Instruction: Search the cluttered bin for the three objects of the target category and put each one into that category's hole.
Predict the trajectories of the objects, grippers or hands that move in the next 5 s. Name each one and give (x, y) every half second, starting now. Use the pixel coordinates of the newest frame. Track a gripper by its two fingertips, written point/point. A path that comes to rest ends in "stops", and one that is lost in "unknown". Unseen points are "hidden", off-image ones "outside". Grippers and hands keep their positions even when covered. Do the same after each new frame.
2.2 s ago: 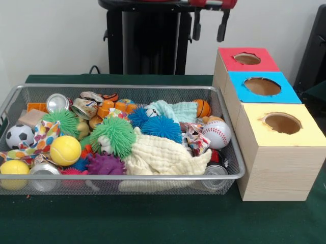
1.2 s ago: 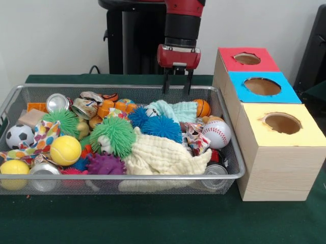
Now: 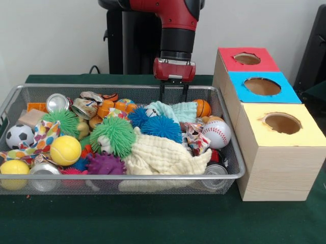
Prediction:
mint green cloth: (173, 111) (174, 111) (175, 112) (175, 112) (174, 112) (173, 110) (173, 108) (172, 106) (167, 101) (156, 95) (150, 91)
gripper: (179, 108)/(164, 107) (182, 108)/(167, 107) (183, 109)/(168, 107) (182, 109)/(168, 107) (180, 109)/(167, 107) (168, 106)/(166, 106) (164, 104)/(164, 104) (165, 99)/(165, 99) (155, 93)/(155, 93) (137, 90)/(137, 90) (124, 83)/(124, 83)

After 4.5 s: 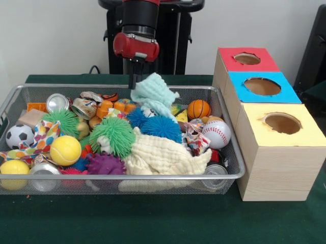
mint green cloth: (154, 94) (149, 90) (141, 87) (129, 101) (120, 107) (111, 110) (106, 111) (106, 111) (103, 110) (92, 101) (87, 97)
gripper: (134, 88)/(134, 88) (122, 82)/(122, 82) (114, 84)/(114, 84) (91, 91)/(91, 91) (76, 95)/(76, 95) (65, 98)/(65, 98) (61, 103)/(61, 103) (65, 105)/(65, 105) (68, 98)/(68, 98) (61, 84)/(61, 84) (54, 84)/(54, 84)

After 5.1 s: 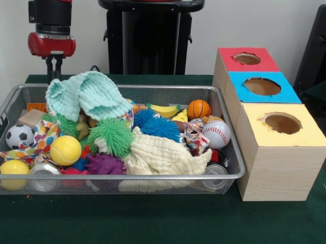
mint green cloth: (86, 96) (88, 99) (87, 100) (83, 101) (76, 102) (57, 103) (51, 103) stops
gripper: (54, 85)/(54, 85) (56, 90)/(56, 90) (51, 87)/(51, 87) (46, 88)/(46, 88) (36, 89)/(36, 89) (18, 83)/(18, 83) (24, 81)/(9, 81) (45, 76)/(26, 77) (91, 64)/(74, 67) (140, 68)/(125, 73) (184, 80)/(171, 85)

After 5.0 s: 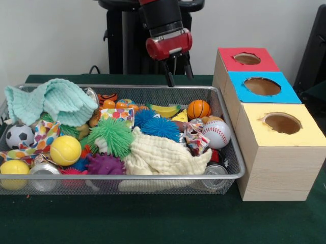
gripper: (187, 80)/(173, 85) (192, 87)/(179, 92) (192, 87)/(179, 91) (193, 87)/(179, 91) (193, 87)/(179, 90) (193, 86)/(179, 90) (192, 83)/(178, 86) (191, 78)/(176, 81) (200, 80)/(184, 83) (205, 82)/(190, 86) (207, 83)/(192, 87)

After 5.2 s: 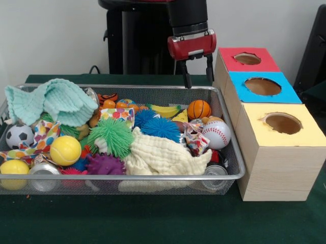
gripper: (207, 84)/(191, 88) (207, 90)/(190, 93) (208, 101)/(192, 105) (209, 112)/(193, 116) (206, 111)/(191, 115) (200, 112)/(185, 115) (193, 115)/(177, 119) (193, 117)/(176, 121) (202, 119)/(186, 123) (206, 120)/(190, 124) (207, 124)/(193, 127)

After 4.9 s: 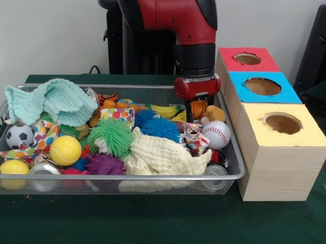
small orange basketball: (199, 109) (198, 109) (199, 113) (200, 115) stops
blue spiky ball: (160, 131) (159, 132) (154, 133) (151, 132) (147, 131) (150, 131) (151, 131) (154, 131) (156, 131) stops
yellow toy cheese wedge: (180, 118) (179, 119) (177, 121) (176, 123) (173, 125) (174, 124) (175, 124) (176, 123) (177, 123) hidden hidden
gripper: (207, 124)/(193, 127) (201, 127)/(189, 129) (191, 129)/(179, 130) (186, 128)/(175, 129) (171, 129)/(158, 129) (162, 133)/(147, 133) (162, 140)/(145, 141) (170, 137)/(153, 141) (182, 142)/(166, 146) (187, 144)/(174, 147) (184, 145)/(182, 146)

